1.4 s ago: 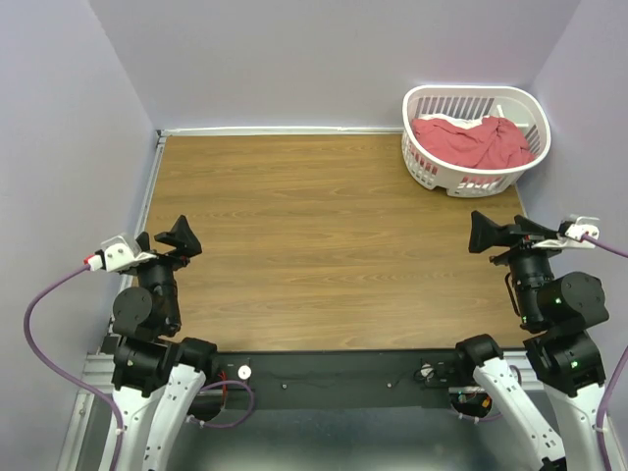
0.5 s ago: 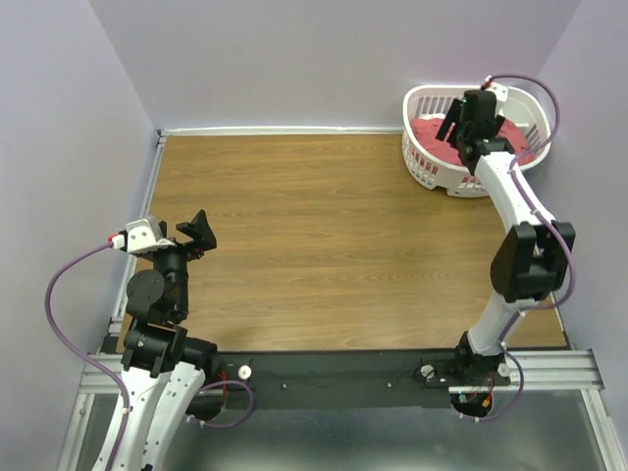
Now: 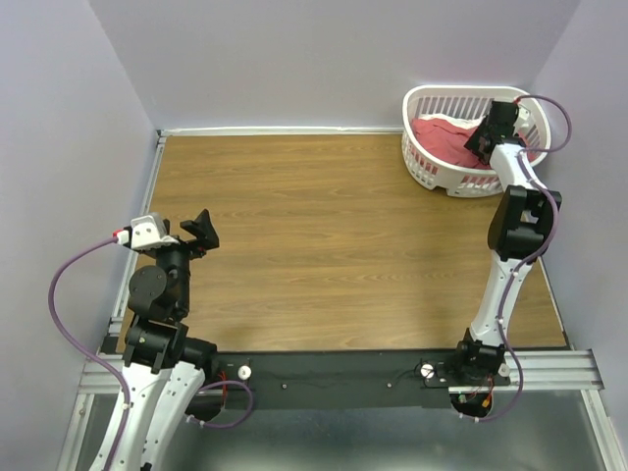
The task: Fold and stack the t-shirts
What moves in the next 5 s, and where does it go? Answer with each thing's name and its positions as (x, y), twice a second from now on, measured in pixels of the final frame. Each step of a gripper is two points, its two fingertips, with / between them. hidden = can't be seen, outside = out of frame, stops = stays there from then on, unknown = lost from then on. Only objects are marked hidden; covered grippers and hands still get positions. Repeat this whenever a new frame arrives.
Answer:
red t-shirt: (472, 145) (448, 135) (424, 125) (375, 116) (335, 153) (302, 214) (289, 238) (289, 238) (289, 238) (287, 231) (274, 174)
robot's left gripper: (170, 218)/(205, 209) (171, 218)/(207, 209) (170, 218)/(205, 210) (170, 218)/(205, 210) (170, 218)/(205, 210) (171, 219)/(206, 211) (193, 219)/(226, 211) (223, 244)/(252, 234) (231, 252)/(255, 236) (237, 235)/(241, 231) (200, 150)/(200, 150)
robot's right gripper: (471, 147)/(485, 157) (466, 144)/(466, 144) (470, 77)/(470, 77) (374, 39)/(374, 39) (336, 70)/(336, 70) (240, 219)/(258, 213) (333, 237)/(357, 230) (348, 262)/(369, 256) (337, 256)/(351, 252) (346, 255)/(346, 255) (373, 170)/(373, 170)

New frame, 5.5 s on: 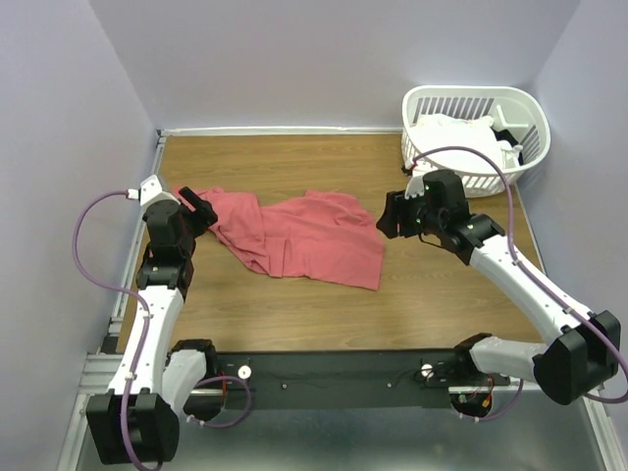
red t-shirt: (291, 235) (291, 235) (291, 235) (291, 235) (292, 234) (307, 231) (309, 230) (308, 235) (308, 235) (307, 231) (300, 214)
robot's left gripper: (187, 217)/(209, 203) (244, 244)/(265, 236) (256, 259)/(268, 253) (260, 265)/(272, 260) (258, 254)/(258, 254) (199, 238)/(199, 238) (193, 246)/(193, 246) (181, 250)/(190, 243) (236, 246)/(246, 241) (245, 231)/(251, 228) (218, 204)/(237, 194)
robot's right gripper: (378, 224)/(395, 220) (355, 255)/(368, 250) (342, 264)/(355, 260) (342, 269)/(355, 265) (342, 266)/(355, 263) (384, 243)/(399, 246) (387, 242)/(403, 246) (389, 243)/(405, 246) (358, 239)/(370, 239) (350, 231)/(361, 231) (349, 208)/(365, 209)

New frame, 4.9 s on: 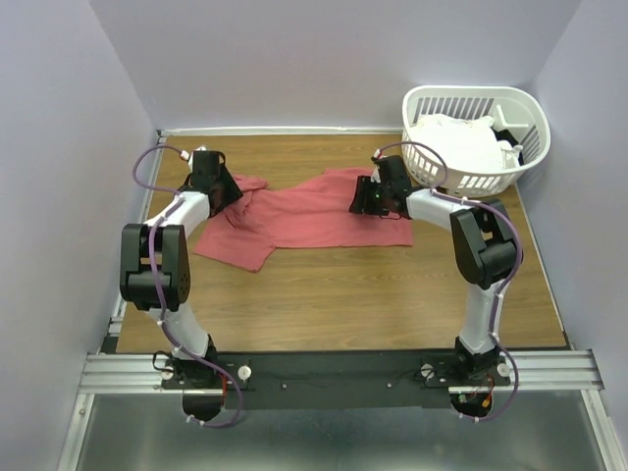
red t-shirt: (300, 214) (300, 214) (300, 214) (300, 214) (300, 214) (300, 215) (299, 216) (299, 216) (301, 216) (285, 170) (251, 151)
robot's left gripper: (224, 203)/(238, 194) (193, 234)/(218, 222) (185, 250)/(206, 241) (197, 239)/(207, 236) (203, 247)/(203, 247) (199, 238)/(199, 238) (199, 232)/(199, 232) (199, 231)/(199, 231) (199, 231)/(199, 231) (166, 110)/(166, 110) (46, 67)/(46, 67)
robot's right gripper: (349, 210)/(364, 211) (359, 227)/(379, 228) (374, 229)/(397, 230) (378, 228)/(401, 230) (392, 229)/(414, 233) (397, 244)/(413, 248) (395, 238)/(409, 241) (398, 242)/(412, 245) (403, 243)/(403, 243) (396, 152)/(396, 152) (456, 84)/(456, 84)

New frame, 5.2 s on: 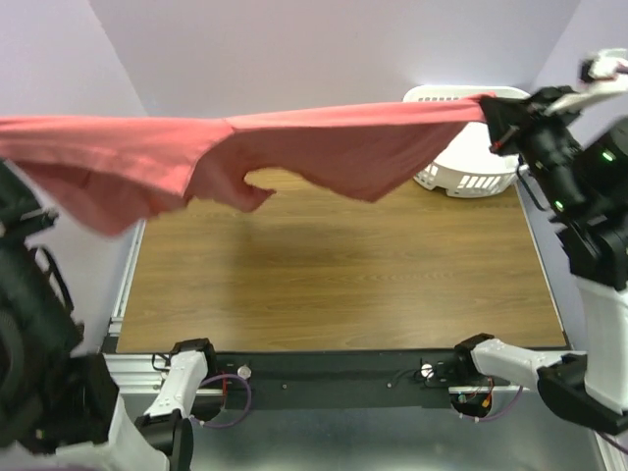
red t-shirt: (235, 157) (268, 244) (294, 263) (312, 263) (317, 267) (319, 272) (322, 275) stops
robot's left gripper: outside outside (188, 167)/(188, 167) (202, 161)/(202, 161) (209, 187)/(209, 187) (207, 200)/(207, 200) (212, 235)/(212, 235) (224, 257)/(224, 257) (224, 253)/(224, 253) (228, 257)/(228, 257) (227, 233)/(227, 233)
robot's right gripper: (486, 97)/(486, 97) (485, 122)/(485, 122) (408, 193)/(408, 193) (403, 180)/(403, 180) (407, 178)/(407, 178) (412, 184)/(412, 184) (416, 194)/(416, 194) (417, 196)/(417, 196) (419, 201)/(419, 201) (408, 197)/(418, 197) (309, 234)/(314, 230)

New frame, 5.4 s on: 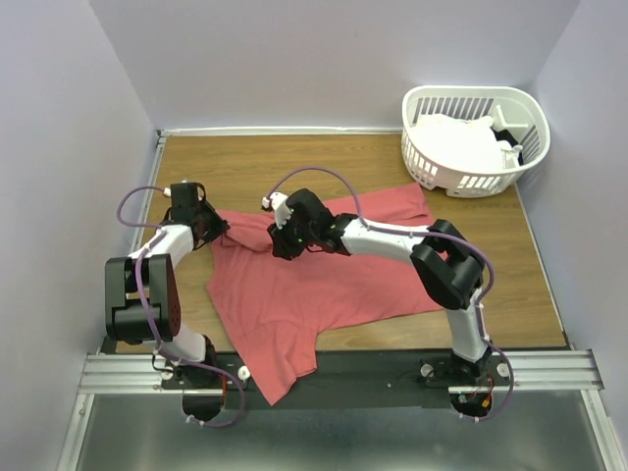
robot's left gripper: (228, 225)/(228, 225) (227, 222)/(227, 222) (227, 222)/(227, 222) (221, 223)/(221, 223) (228, 250)/(228, 250) (227, 252)/(227, 252) (231, 262)/(231, 262) (233, 265)/(233, 265) (234, 269)/(234, 269) (238, 272)/(238, 272) (244, 276)/(244, 276)
robot's right gripper: (274, 253)/(279, 248) (271, 254)/(276, 248) (275, 247)/(275, 247) (281, 242)/(281, 242) (292, 259)/(292, 259) (295, 259)/(295, 259) (299, 264)/(299, 264) (300, 265)/(300, 265) (302, 264)/(305, 259) (306, 258)/(312, 250) (299, 270)/(305, 263)

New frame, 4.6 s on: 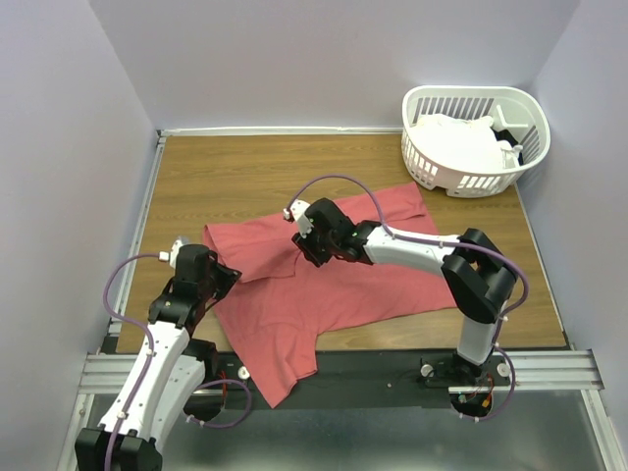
red t-shirt: (324, 278) (324, 278) (324, 278) (324, 278) (324, 278) (324, 278) (326, 278) (322, 275) (296, 266) (281, 257) (281, 256)
robot's left gripper: (239, 273)/(239, 273) (244, 276)/(244, 276) (244, 275)/(244, 275) (244, 276)/(244, 276) (244, 279)/(244, 279) (242, 287)/(249, 277) (229, 247)/(235, 240) (217, 239)/(218, 238) (196, 221)/(196, 221) (169, 221)/(169, 221) (158, 208)/(167, 202)
robot's right gripper: (306, 258)/(312, 250) (299, 272)/(304, 265) (290, 274)/(296, 268) (292, 272)/(292, 272) (299, 272)/(299, 272) (306, 280)/(307, 278) (323, 247)/(332, 238) (375, 214)/(384, 213) (370, 218)/(379, 217) (375, 204)/(385, 204) (376, 185)/(383, 186)

